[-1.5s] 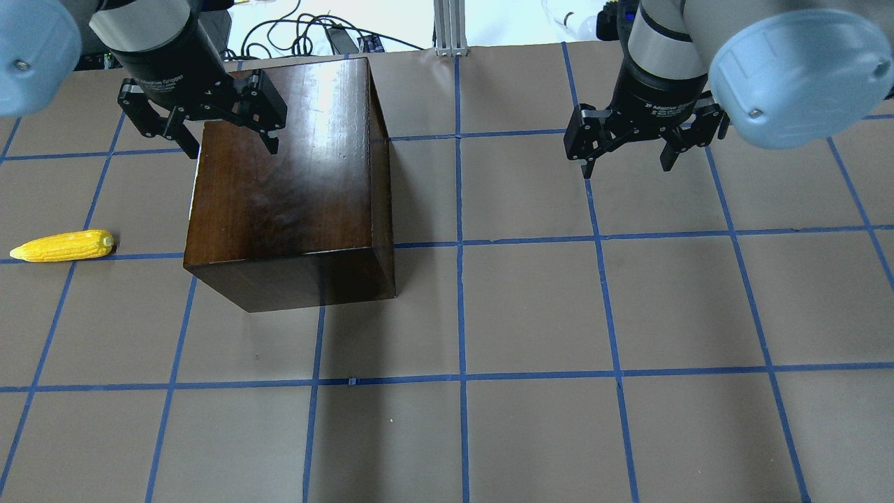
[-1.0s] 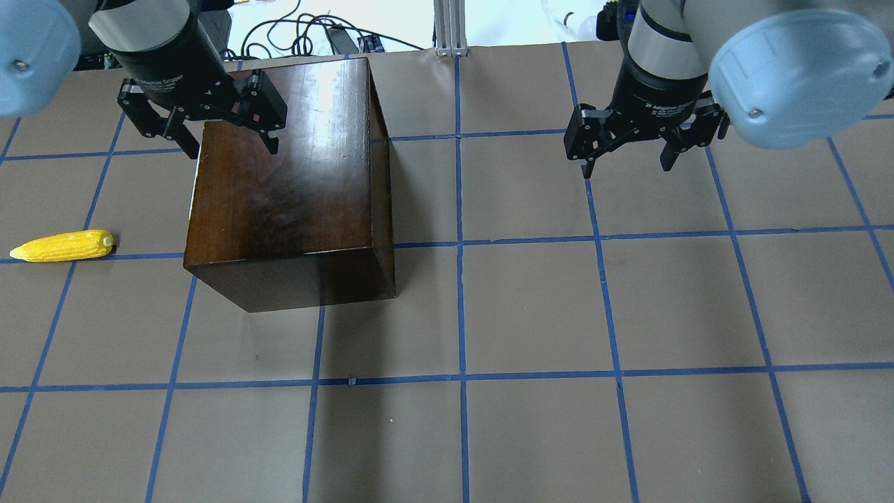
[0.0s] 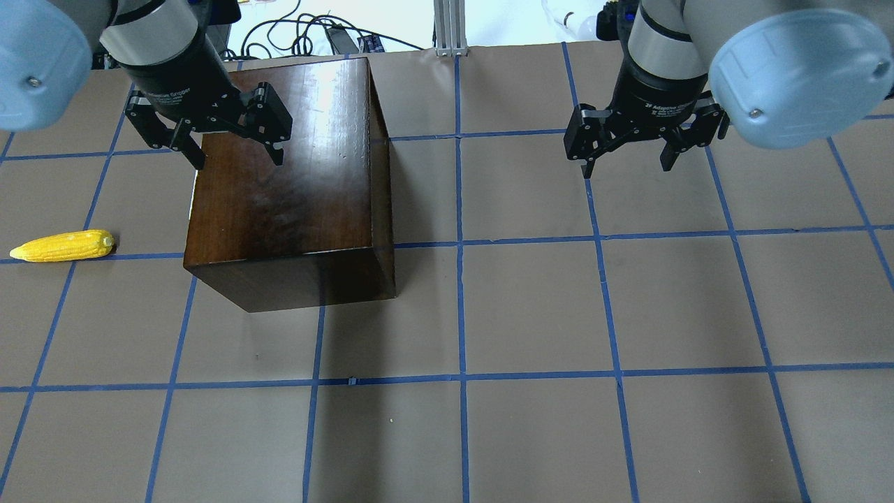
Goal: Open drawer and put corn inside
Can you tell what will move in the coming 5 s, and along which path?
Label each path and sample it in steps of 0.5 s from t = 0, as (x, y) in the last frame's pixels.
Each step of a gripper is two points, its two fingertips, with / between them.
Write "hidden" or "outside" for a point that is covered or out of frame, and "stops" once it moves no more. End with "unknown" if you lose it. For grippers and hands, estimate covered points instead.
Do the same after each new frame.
robot's left gripper: (206, 164)/(278, 159) (205, 164)/(277, 159) (207, 161)/(278, 156) (200, 157)/(271, 152) (187, 150)/(259, 145) (154, 142)/(221, 139) (126, 144)/(188, 143) (121, 154)/(175, 152) (131, 169)/(180, 167) (140, 179)/(186, 175) (151, 180)/(195, 174)

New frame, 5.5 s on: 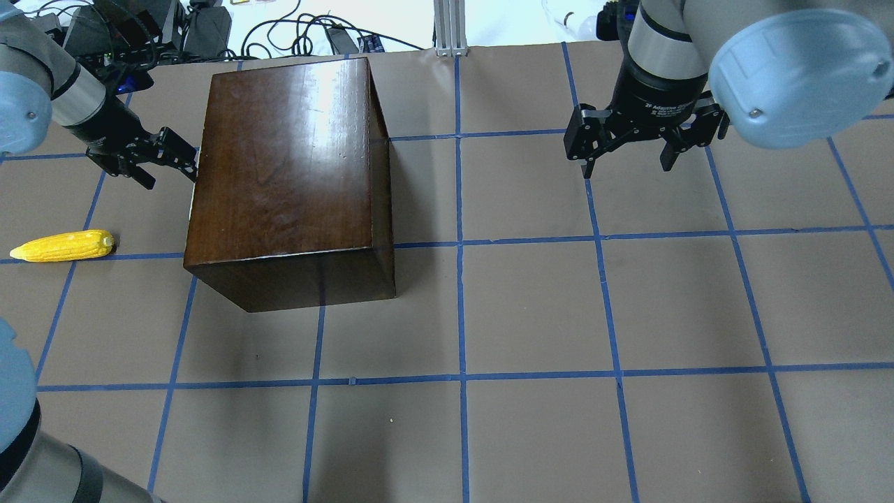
wooden drawer with pale interior: hidden hidden hidden (247, 186) (246, 186) (239, 186) (230, 187) (221, 187) (213, 188) (195, 189) (184, 190)
robot's left gripper: (157, 186)/(200, 180) (159, 188)/(202, 182) (164, 189)/(206, 182) (161, 192)/(202, 184) (160, 194)/(202, 186) (156, 191)/(198, 183) (145, 196)/(186, 187) (134, 197)/(175, 187) (130, 197)/(170, 187) (111, 201)/(151, 192) (95, 203)/(135, 194)

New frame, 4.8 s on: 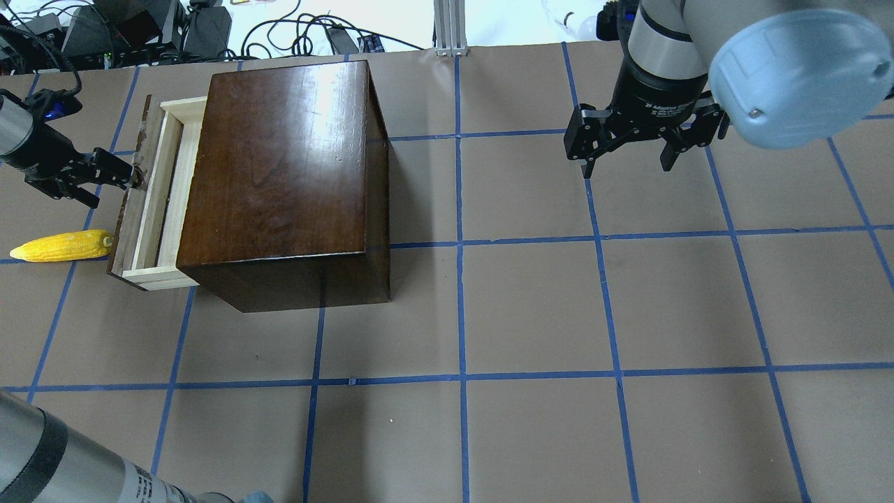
robot's left gripper: (102, 203)/(142, 193) (88, 201)/(128, 192) (78, 194)/(120, 185) (34, 183)/(81, 183) (2, 205)/(41, 217) (18, 212)/(45, 234) (19, 221)/(32, 253) (38, 221)/(41, 259) (53, 227)/(48, 268) (66, 228)/(64, 269) (72, 230)/(70, 270)

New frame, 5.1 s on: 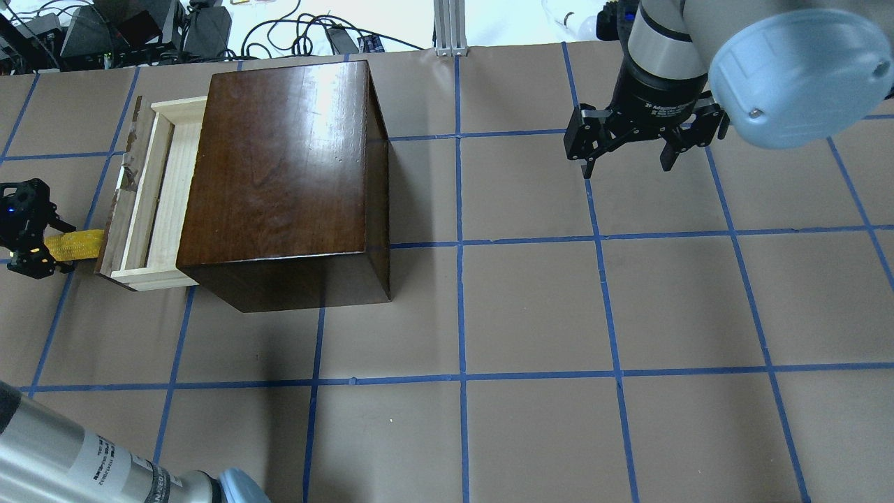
yellow corn cob: (63, 246) (64, 245) (64, 245) (56, 234) (42, 218) (30, 202) (33, 175) (58, 156) (94, 162) (130, 168) (142, 182)
robot's left gripper: (73, 231)/(71, 269) (78, 240)/(78, 259) (79, 242)/(79, 255) (72, 236)/(72, 248) (50, 217)/(50, 229) (32, 192)/(31, 205) (18, 167)/(19, 181) (72, 151)/(81, 160) (105, 155)/(120, 159) (129, 165)/(145, 164) (150, 169)/(166, 167)

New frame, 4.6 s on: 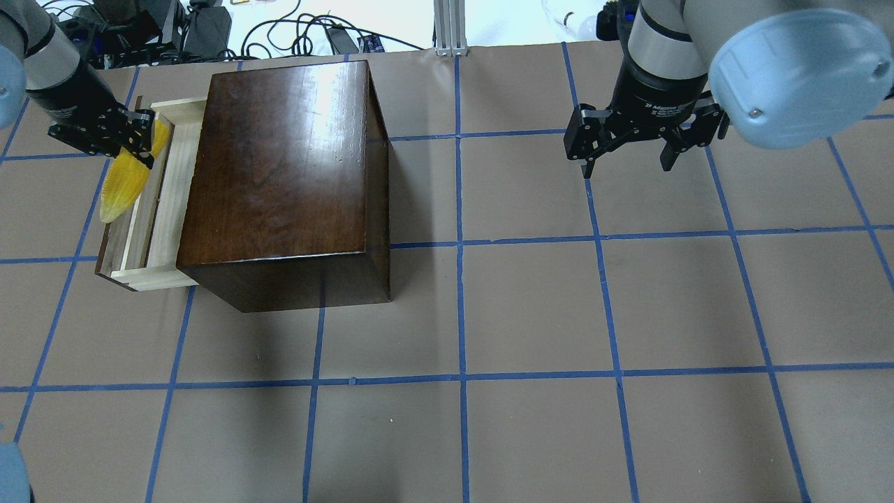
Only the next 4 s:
yellow corn cob: (134, 169) (143, 184) (152, 198) (160, 213) stops
robot's left gripper: (133, 166)/(149, 165) (150, 169)/(167, 167) (125, 167)/(179, 158) (117, 158)/(175, 150) (131, 147)/(194, 141) (204, 159)/(273, 155) (223, 179)/(297, 177) (209, 157)/(284, 154) (170, 145)/(247, 137)

